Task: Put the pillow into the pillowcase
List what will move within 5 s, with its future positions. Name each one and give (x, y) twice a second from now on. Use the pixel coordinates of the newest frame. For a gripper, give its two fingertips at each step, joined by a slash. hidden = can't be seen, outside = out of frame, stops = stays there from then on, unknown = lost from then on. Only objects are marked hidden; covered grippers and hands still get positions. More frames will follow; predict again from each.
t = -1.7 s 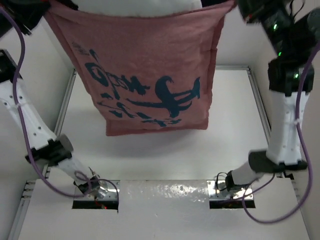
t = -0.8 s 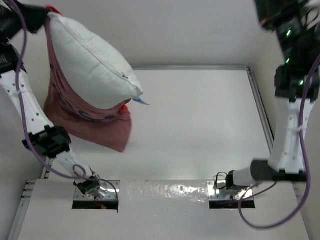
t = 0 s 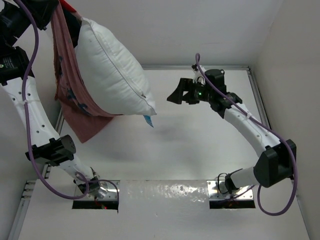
white pillow: (102, 77) (102, 77) (101, 77) (101, 78) (128, 56) (151, 47) (148, 48) (146, 40) (147, 41) (149, 42) (145, 48)
red and pink printed pillowcase: (82, 85) (82, 85) (82, 85) (82, 85) (123, 76) (151, 79) (143, 81) (140, 72) (140, 73) (140, 74) (139, 78)
robot's left gripper: outside outside outside (51, 0)/(52, 1) (43, 1)/(44, 1) outside outside/(52, 0) outside outside outside outside
robot's right gripper: (168, 98)/(180, 97) (141, 104)/(147, 102) (132, 103)/(137, 101) (124, 111)/(127, 110) (162, 59)/(162, 59) outside (209, 19)/(209, 19) outside (219, 15)/(219, 15) outside outside

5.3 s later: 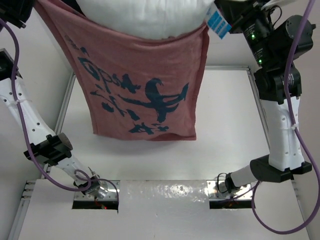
white pillow: (142, 53) (145, 53) (152, 61) (157, 113) (160, 140) (160, 140) (160, 140) (153, 130) (136, 106) (138, 106) (139, 102)
red and pink printed pillowcase: (138, 81) (141, 78) (155, 70) (169, 96) (167, 119) (167, 119) (167, 119) (159, 109) (142, 89) (145, 89) (145, 85)
robot's left gripper: outside outside outside (64, 46)/(77, 60) (90, 66)/(92, 72) (66, 1)/(76, 12) (90, 60)/(105, 73) (64, 42)/(84, 51) (125, 96)/(133, 109) (124, 106)/(129, 121) (129, 106)/(129, 106)
robot's right gripper: outside outside outside (177, 96)/(180, 94) (182, 124)/(197, 118) (185, 109)/(202, 106) (189, 113)/(207, 111) (173, 111)/(188, 110) (168, 75)/(184, 74) (180, 125)/(196, 125) (158, 143)/(171, 140)

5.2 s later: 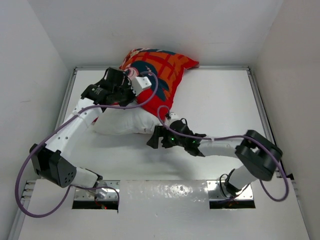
white pillow: (139, 100) (148, 98) (154, 101) (158, 106) (156, 98) (152, 85) (149, 77) (147, 73) (144, 69) (147, 67) (148, 67)
red and pink printed pillowcase: (145, 84) (150, 83) (153, 84) (155, 86) (156, 83) (156, 78) (154, 74) (152, 71) (149, 67) (152, 65) (152, 66)
robot's left gripper: (132, 100)/(132, 100) (138, 98)/(138, 98) (159, 91)/(159, 91) (177, 89)/(177, 89) (176, 84)/(176, 84) (167, 85)/(167, 85) (159, 56)/(159, 56) (153, 51)/(153, 51) (112, 45)/(128, 57) (103, 71)/(118, 81) (111, 90)/(121, 95)
robot's right gripper: (148, 142)/(160, 140) (164, 113)/(164, 113) (181, 103)/(192, 106) (176, 130)/(188, 131) (170, 129)/(179, 133) (163, 84)/(164, 84) (163, 46)/(164, 46) (155, 50)/(155, 50) (152, 48)/(153, 49) (156, 49)/(157, 49) (158, 49)/(158, 49)

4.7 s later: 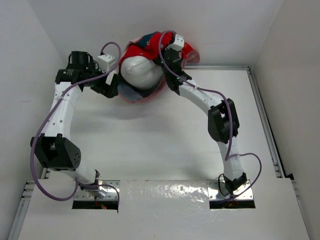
white pillow: (147, 67) (148, 67) (146, 61) (146, 57) (135, 67) (130, 71) (129, 71) (131, 69) (135, 69) (139, 68) (147, 61)
red and pink printed pillowcase: (152, 66) (153, 66) (150, 58) (147, 55) (135, 63) (130, 66) (129, 65) (130, 65) (135, 69) (139, 73) (149, 67)
robot's left gripper: (104, 85)/(118, 93) (117, 92)/(117, 92) (103, 57)/(104, 57) (90, 41)/(91, 41) (81, 19)/(82, 19) (80, 14)/(81, 14) (79, 14)/(79, 14) (78, 14)/(79, 14) outside outside (73, 1)/(74, 1)
robot's right gripper: (157, 48)/(157, 48) (158, 49)/(158, 49) (161, 40)/(162, 40) (157, 41)/(174, 38) (197, 44)/(203, 39) (157, 133)/(169, 123) (145, 113)/(160, 108) (158, 99)/(158, 99) (196, 11)/(197, 11) outside (213, 2)/(213, 2)

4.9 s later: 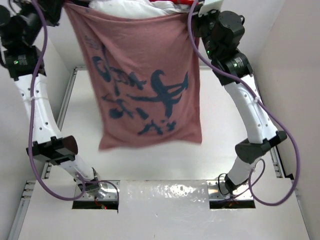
white pillow: (142, 67) (162, 41) (156, 90) (152, 113) (159, 111) (172, 109) (171, 110) (171, 110) (171, 108) (133, 71) (103, 66)
red and pink printed pillowcase: (142, 76) (167, 42) (155, 91) (150, 113) (156, 112) (170, 110) (170, 110) (171, 110) (171, 108) (133, 73) (99, 72)
robot's left gripper: outside (87, 11)/(87, 11) (41, 66)/(57, 61) (60, 106)/(67, 104) (94, 111)/(104, 109) (111, 92)/(120, 93) (96, 86)/(102, 85) (111, 105)/(120, 104) (119, 97)/(119, 97) (94, 20)/(94, 20) (162, 50)/(162, 50)
robot's right gripper: (200, 9)/(200, 9) (171, 44)/(171, 43) (114, 160)/(113, 139) (131, 95)/(145, 84) (174, 93)/(190, 91) (196, 92)/(210, 95) (205, 81)/(209, 81) (156, 95)/(172, 89) (161, 101)/(177, 94) (161, 87)/(177, 84) (147, 81)/(160, 82)

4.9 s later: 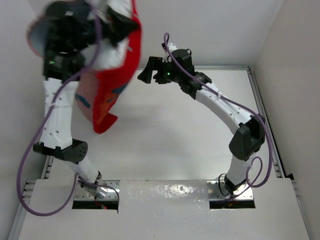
white pillow: (98, 58) (121, 91) (135, 113) (135, 113) (135, 111) (135, 109) (127, 108) (119, 102) (115, 98) (115, 103) (115, 104)
red and pink printed pillowcase: (95, 65) (113, 95) (124, 114) (123, 115) (123, 114) (123, 113) (120, 111) (117, 104) (116, 99) (121, 105) (121, 106)
robot's left gripper: (139, 24)/(139, 24) (169, 79)/(171, 82) (166, 78)/(172, 90) (168, 101)/(172, 106) (172, 93)/(172, 93) (164, 88)/(167, 91) (170, 89)/(170, 89) (194, 75)/(194, 75) (169, 57)/(169, 57) (161, 58)/(171, 69) (51, 79)/(67, 79)
robot's right gripper: (141, 76)/(154, 76) (190, 90)/(206, 94) (194, 104)/(209, 107) (189, 107)/(202, 111) (180, 103)/(192, 105) (180, 104)/(180, 104) (175, 105)/(175, 105) (144, 86)/(144, 86) (151, 110)/(158, 108) (184, 112)/(200, 109) (185, 142)/(200, 138)

